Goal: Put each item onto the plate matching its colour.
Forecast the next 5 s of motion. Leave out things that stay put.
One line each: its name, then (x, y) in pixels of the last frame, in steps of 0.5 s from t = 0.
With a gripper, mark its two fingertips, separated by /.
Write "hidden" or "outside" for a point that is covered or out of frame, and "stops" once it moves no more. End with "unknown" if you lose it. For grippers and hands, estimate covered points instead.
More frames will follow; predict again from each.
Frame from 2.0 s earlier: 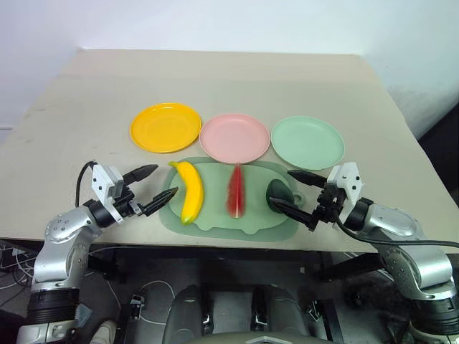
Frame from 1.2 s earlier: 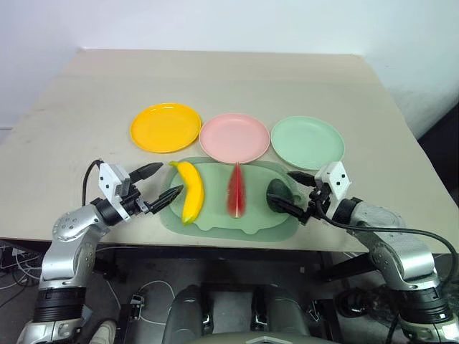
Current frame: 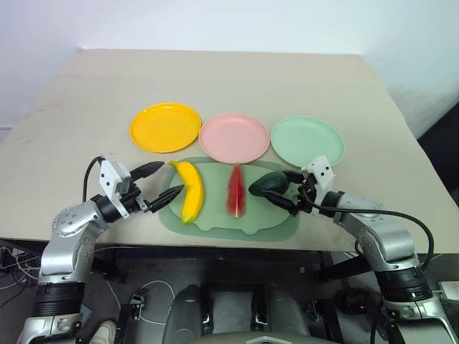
dark green avocado: (270, 184) (260, 177) (253, 171) (253, 171) (252, 171) (252, 172) (252, 174) (263, 163) (283, 144) (301, 145) (298, 150)
right gripper: (280, 173)/(261, 191) (276, 165)/(259, 184) (274, 156)/(257, 177) (254, 150)/(244, 175) (248, 155)/(238, 179) (251, 159)/(244, 185) (255, 163)/(247, 187) (268, 155)/(257, 175) (290, 141)/(275, 155) (306, 137)/(287, 150) (298, 143)/(278, 161)

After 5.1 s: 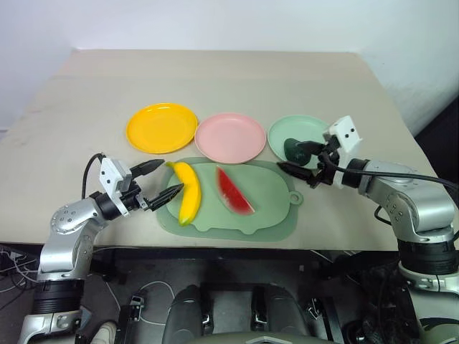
red watermelon slice: (234, 192) (234, 192) (234, 192) (233, 193) (232, 156) (231, 127) (232, 130) (233, 132) (235, 133) stops
left gripper: (164, 160)/(184, 184) (170, 174)/(185, 202) (176, 174)/(190, 202) (179, 174)/(194, 203) (178, 173)/(193, 201) (177, 172)/(192, 199) (174, 172)/(191, 198) (172, 171)/(190, 197) (169, 167)/(191, 189) (170, 166)/(196, 180) (174, 169)/(203, 173)
right gripper: (296, 145)/(277, 163) (253, 162)/(234, 179) (238, 179)/(221, 196) (227, 181)/(226, 202) (226, 141)/(225, 163) (225, 110)/(223, 133) (229, 111)/(218, 134) (260, 126)/(241, 148) (274, 150)/(258, 178) (274, 154)/(259, 183) (273, 148)/(257, 177)

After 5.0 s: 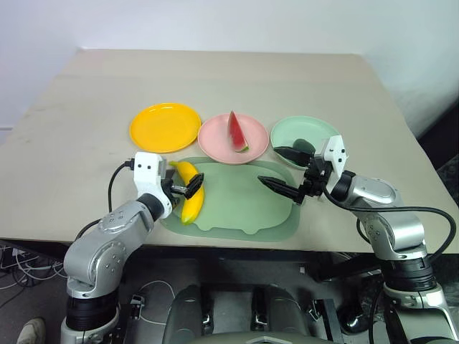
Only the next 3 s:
yellow banana: (191, 191) (189, 189) (184, 177) (170, 139) (160, 116) (163, 125) (163, 125)
left gripper: (174, 169)/(203, 173) (177, 181)/(207, 183) (175, 172)/(196, 174) (162, 133)/(182, 132) (151, 111)/(173, 109) (150, 113)/(184, 114) (155, 102)/(197, 103)
right gripper: (273, 148)/(257, 177) (282, 146)/(265, 173) (285, 143)/(267, 169) (282, 137)/(262, 163) (278, 137)/(259, 162) (278, 137)/(258, 161) (280, 134)/(260, 157)

